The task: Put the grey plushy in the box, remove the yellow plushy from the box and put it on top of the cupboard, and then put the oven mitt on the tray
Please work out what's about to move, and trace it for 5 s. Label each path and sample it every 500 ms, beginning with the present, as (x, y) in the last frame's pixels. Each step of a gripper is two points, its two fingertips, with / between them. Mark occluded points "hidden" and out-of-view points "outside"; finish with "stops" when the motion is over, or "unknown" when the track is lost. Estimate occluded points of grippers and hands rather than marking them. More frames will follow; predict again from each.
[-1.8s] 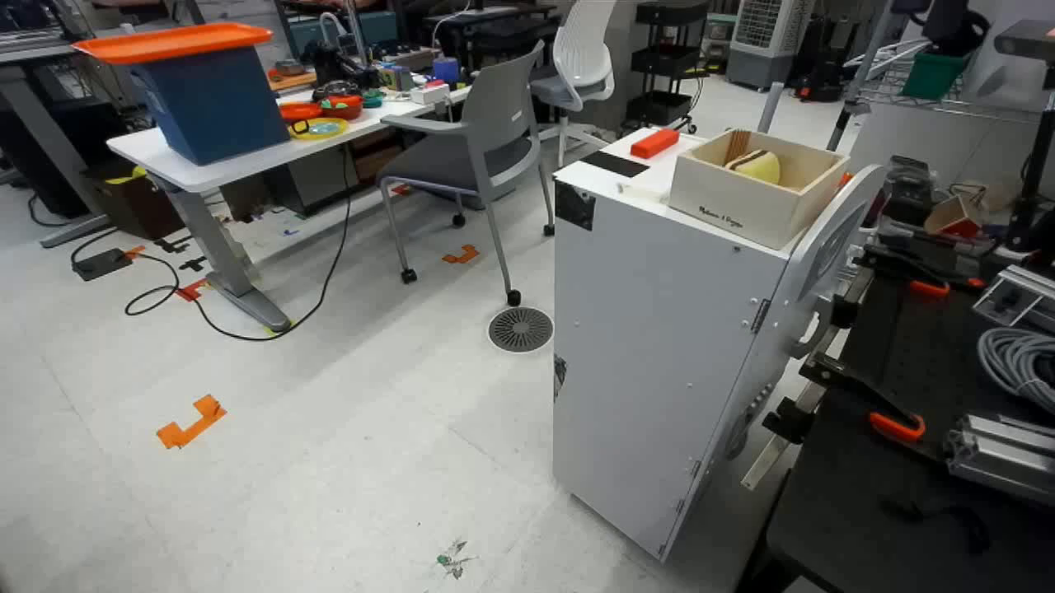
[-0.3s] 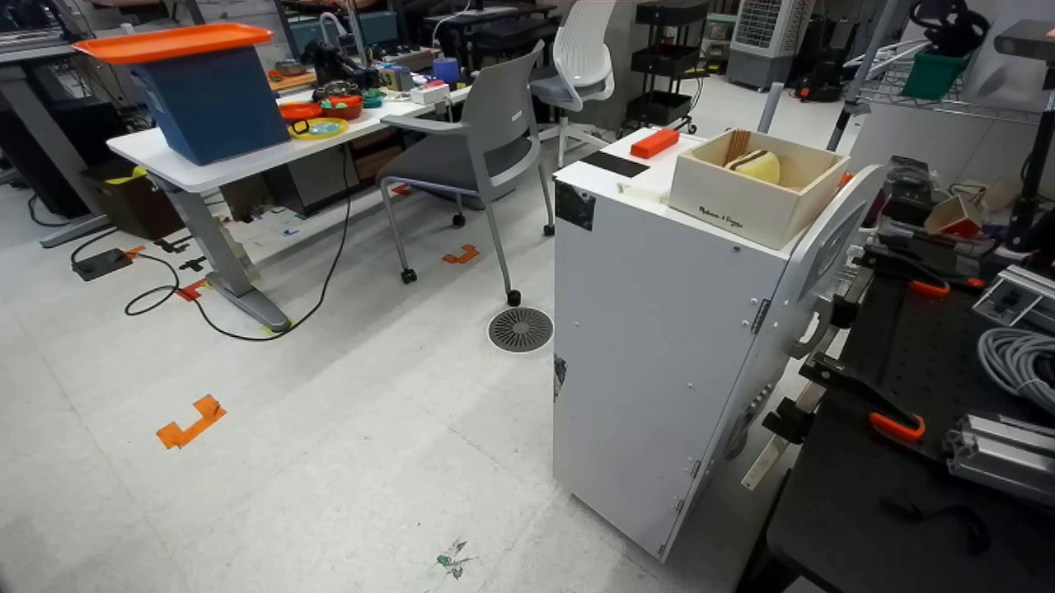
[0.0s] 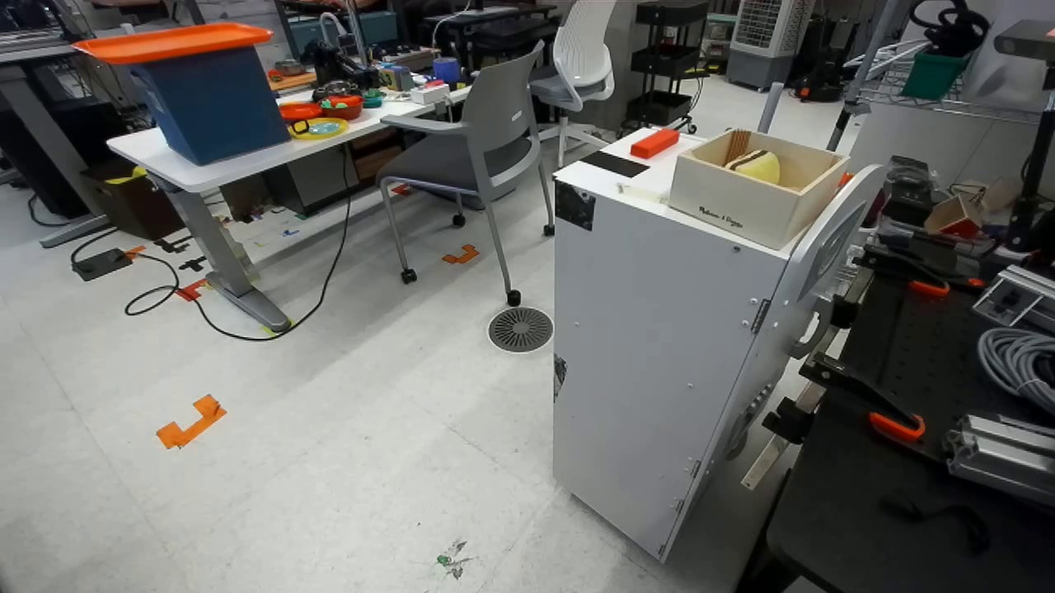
gripper: outside outside outside outside outside outside outside outside outside (815, 23)/(804, 34) (818, 17)/(801, 23)

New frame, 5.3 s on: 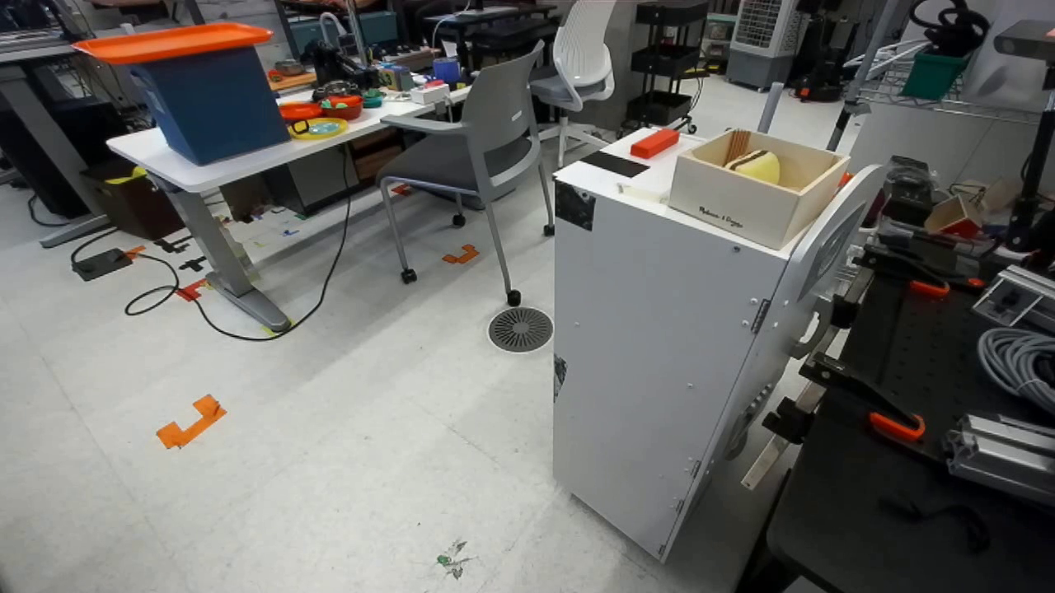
gripper: (827, 10)/(807, 15) (820, 31)/(794, 37) (793, 64)/(764, 70) (771, 82)/(739, 83) (766, 98)/(736, 101) (747, 106)/(716, 109) (733, 117)/(697, 115) (735, 125)/(696, 122) (739, 126)/(698, 123) (750, 138)/(707, 136) (753, 144)/(712, 142)

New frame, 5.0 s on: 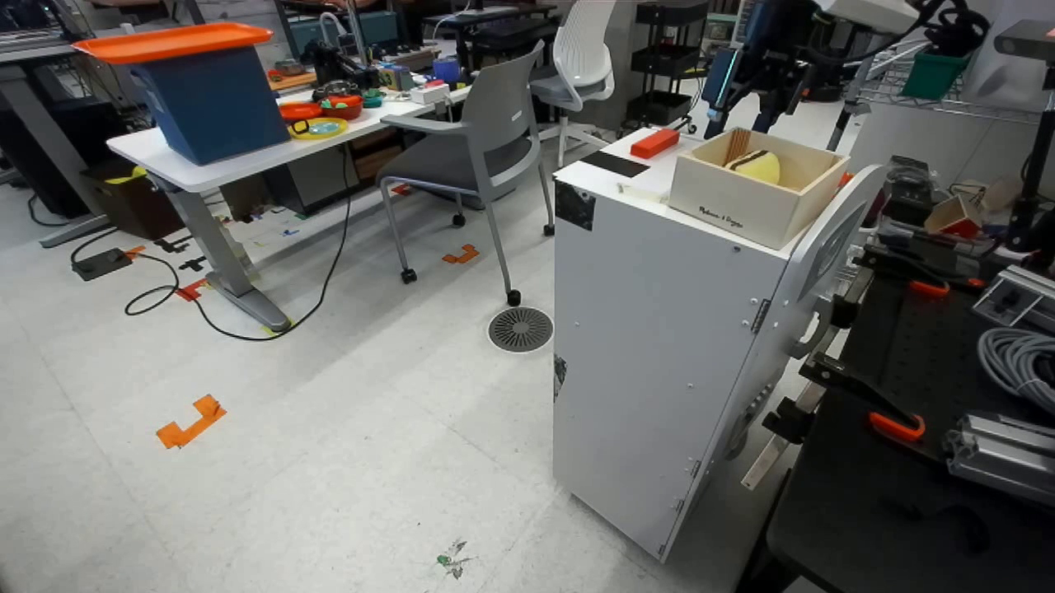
grey plushy: hidden hidden hidden (734, 114) (753, 76) (798, 70) (798, 75) (795, 82) (798, 123) (802, 166) (803, 175)
gripper: (753, 144)/(712, 142) (740, 142)/(725, 142) (733, 135)/(730, 135) (730, 108)/(727, 108) (754, 65)/(751, 64) (804, 49)/(802, 49) (808, 58)/(806, 59) (795, 67)/(794, 67) (798, 80)/(792, 84) (806, 68)/(793, 77) (788, 69)/(780, 82)

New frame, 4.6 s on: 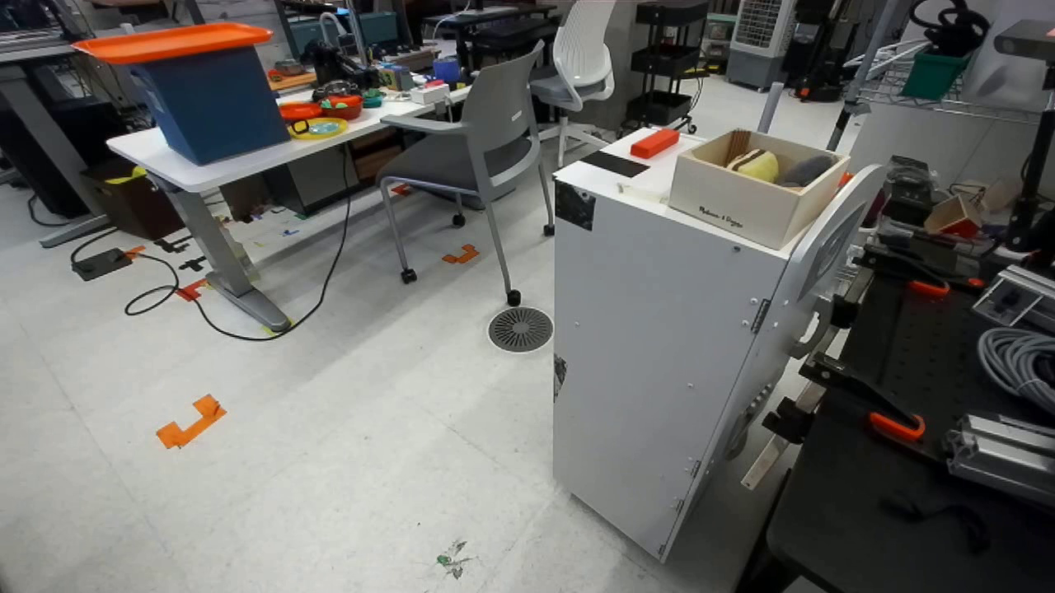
gripper: (804, 64)/(792, 74) (783, 75)/(777, 88) (768, 102)/(764, 120) (771, 113)/(766, 131) (775, 133)/(770, 153) (775, 141)/(770, 161) (775, 146)/(771, 165) (774, 161)/(771, 178) (771, 170)/(770, 174) (768, 168)/(768, 169) (763, 160)/(763, 162)

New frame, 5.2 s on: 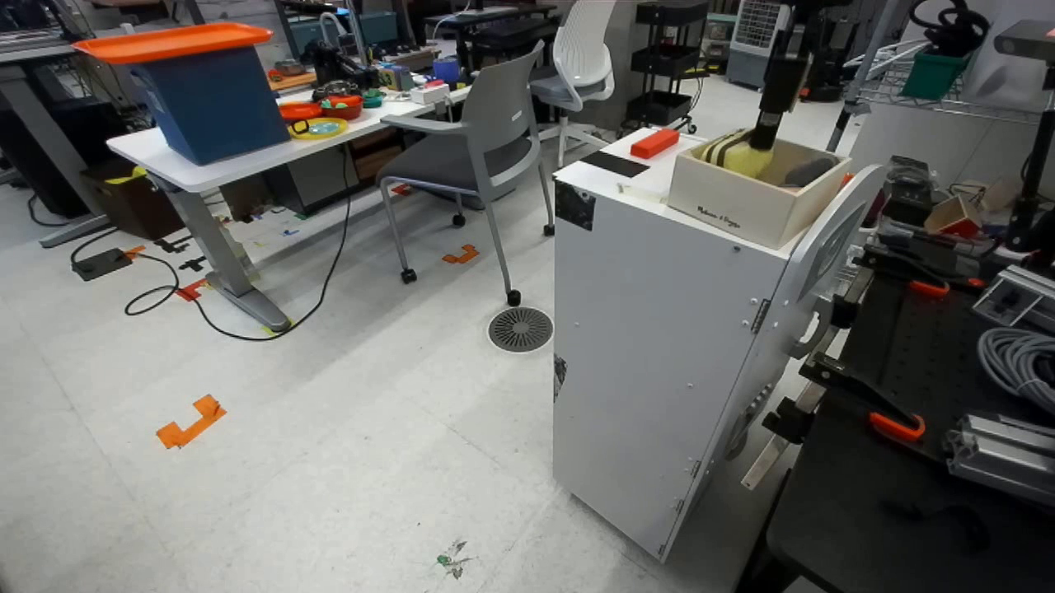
yellow striped plushy: (740, 156) (740, 113) (750, 76) (772, 56) (783, 64) (785, 73) (779, 77) (766, 87) (755, 99) (738, 118) (728, 135)
gripper: (761, 147)/(761, 148) (764, 95)/(764, 96) (779, 64)/(778, 65) (804, 41)/(803, 42) (810, 48)/(809, 48) (818, 66)/(817, 67) (807, 62)/(806, 62) (792, 77)/(791, 77) (779, 91)/(778, 91) (772, 84)/(771, 84) (777, 81)/(763, 88)

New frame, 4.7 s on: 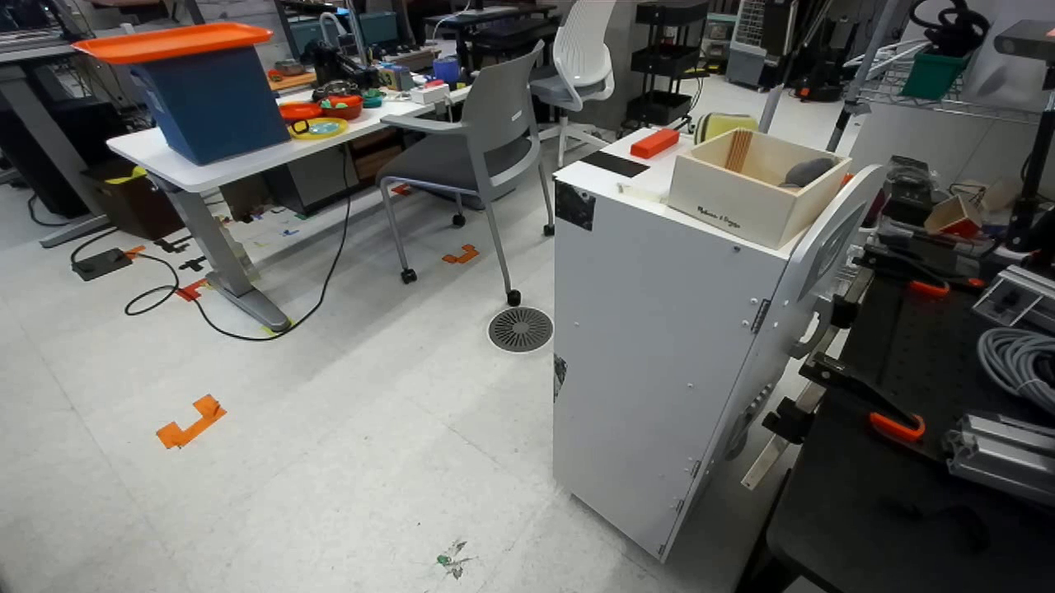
gripper: (772, 84)/(767, 87) (782, 72)/(760, 82) (803, 67)/(776, 77) (824, 52)/(797, 61) (852, 48)/(825, 59) (876, 71)/(850, 84) (880, 70)/(853, 83) (881, 60)/(854, 72) (883, 57)/(855, 68) (881, 80)/(850, 84) (866, 98)/(836, 99)

